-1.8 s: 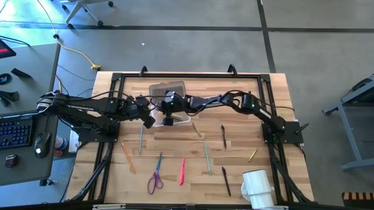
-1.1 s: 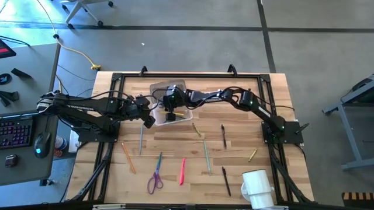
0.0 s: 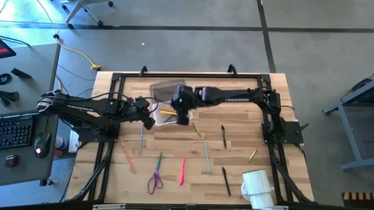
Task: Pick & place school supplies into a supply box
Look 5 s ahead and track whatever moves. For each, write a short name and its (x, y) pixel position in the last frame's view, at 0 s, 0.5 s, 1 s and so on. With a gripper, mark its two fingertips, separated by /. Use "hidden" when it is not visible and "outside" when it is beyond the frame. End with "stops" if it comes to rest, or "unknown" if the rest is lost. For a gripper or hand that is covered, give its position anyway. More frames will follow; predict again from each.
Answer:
robot's left gripper: (149, 110)/(151, 113) (152, 118)/(154, 120) (137, 151)/(140, 153) (122, 154)/(125, 155) (132, 162)/(134, 163) (127, 159)/(130, 160) (124, 155)/(128, 155) (124, 153)/(128, 154) (128, 158)/(132, 158) (129, 158)/(132, 158) (129, 155)/(132, 155)
robot's right gripper: (176, 110)/(176, 106) (181, 118)/(182, 113) (190, 120)/(191, 116) (190, 118)/(191, 114) (188, 117)/(189, 113) (186, 119)/(187, 115) (186, 119)/(187, 115) (184, 119)/(185, 115) (184, 114)/(185, 110) (182, 116)/(183, 112) (180, 114)/(181, 110)

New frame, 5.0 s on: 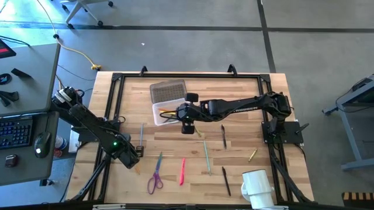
orange pencil: (131, 159) (130, 160) (129, 160) (128, 159) hidden hidden hidden (133, 151) stops
robot's left gripper: (129, 155)/(132, 155) (128, 154)/(132, 154) (128, 152)/(132, 152) (128, 146)/(131, 146) (134, 140)/(135, 140) (134, 140)/(137, 141) (134, 136)/(137, 137) (135, 145)/(138, 147) (133, 147)/(135, 150) stops
robot's right gripper: (180, 114)/(181, 110) (180, 115)/(181, 111) (180, 116)/(181, 112) (180, 116)/(180, 113) (180, 122)/(180, 118) (183, 128)/(183, 124) (183, 128)/(183, 124) (183, 125)/(183, 121) stops

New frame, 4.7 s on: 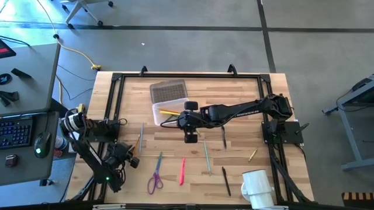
orange pencil: (134, 150) (134, 150) (134, 150) (134, 150) (134, 149) (133, 146) (133, 142) (139, 128) (152, 118) (167, 110) (172, 109)
light blue pencil: (141, 139) (141, 139) (141, 139) (141, 139) (141, 139) (149, 141) (152, 142) stops
robot's left gripper: (133, 146)/(135, 148) (133, 148)/(136, 150) (133, 144)/(138, 148) (133, 145)/(139, 148) (134, 144)/(138, 147) (136, 141)/(137, 141) (137, 137)/(138, 137) (142, 124)/(143, 125) (151, 111)/(152, 111) (172, 108)/(173, 109) (173, 105)/(175, 106)
robot's right gripper: (182, 125)/(182, 121) (181, 125)/(181, 121) (180, 130)/(180, 126) (180, 130)/(180, 126) (180, 130)/(180, 126) (180, 130)/(180, 126) (180, 130)/(179, 126) (186, 133)/(186, 129) (190, 135)/(189, 131) stops

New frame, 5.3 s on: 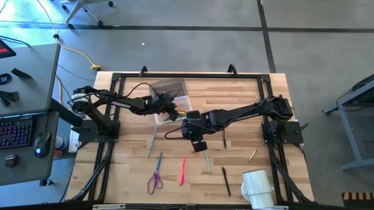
olive green crayon: hidden hidden hidden hidden (196, 130) (196, 130) (196, 129) (194, 127) (192, 125) (182, 121) (172, 107)
robot's left gripper: (175, 105)/(177, 107) (177, 98)/(179, 100) (171, 91)/(173, 94) (157, 84)/(159, 86) (161, 83)/(163, 84) (159, 75)/(161, 76) stops
robot's right gripper: (190, 136)/(189, 132) (190, 131)/(190, 127) (192, 130)/(193, 126) (192, 127)/(194, 124) (196, 125)/(198, 122) (193, 127)/(195, 124) (195, 127)/(197, 124) (197, 129)/(198, 127) (197, 125)/(197, 125) (181, 120)/(181, 119) (172, 106)/(172, 106)

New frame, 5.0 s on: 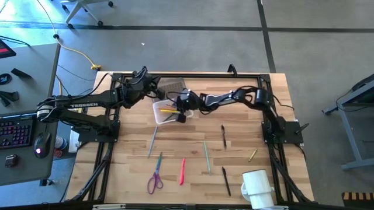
black pen: (224, 136) (224, 136) (224, 136) (224, 136) (224, 136) hidden hidden hidden (189, 104) hidden hidden
robot's left gripper: (160, 76)/(161, 76) (160, 78)/(161, 79) (160, 78)/(161, 79) (160, 78)/(161, 79) (160, 78)/(161, 79) (164, 82)/(165, 83) stops
robot's right gripper: (172, 106)/(172, 106) (171, 107)/(171, 105) (174, 103)/(175, 99) (204, 125)/(207, 122) (220, 141)/(223, 138) (223, 146)/(227, 144) (225, 143)/(228, 141) (216, 131)/(217, 131) (188, 106)/(188, 105) (179, 103)/(179, 103) (182, 102)/(183, 101)

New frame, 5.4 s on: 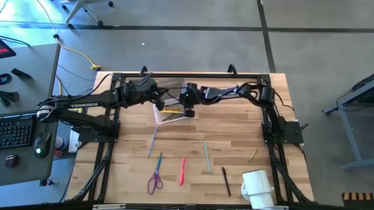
robot's left gripper: (167, 89)/(168, 90) (145, 124)/(146, 125) (147, 137)/(147, 138) (146, 143)/(147, 143) (150, 143)/(151, 144) (151, 143)/(153, 145) (152, 138)/(157, 141) (152, 136)/(156, 138) (154, 135)/(158, 136) stops
robot's right gripper: (182, 103)/(183, 100) (174, 102)/(174, 99) (175, 105)/(176, 103) (175, 108)/(175, 107) (173, 108)/(173, 107) (171, 109)/(171, 108) (171, 110)/(171, 109) stops

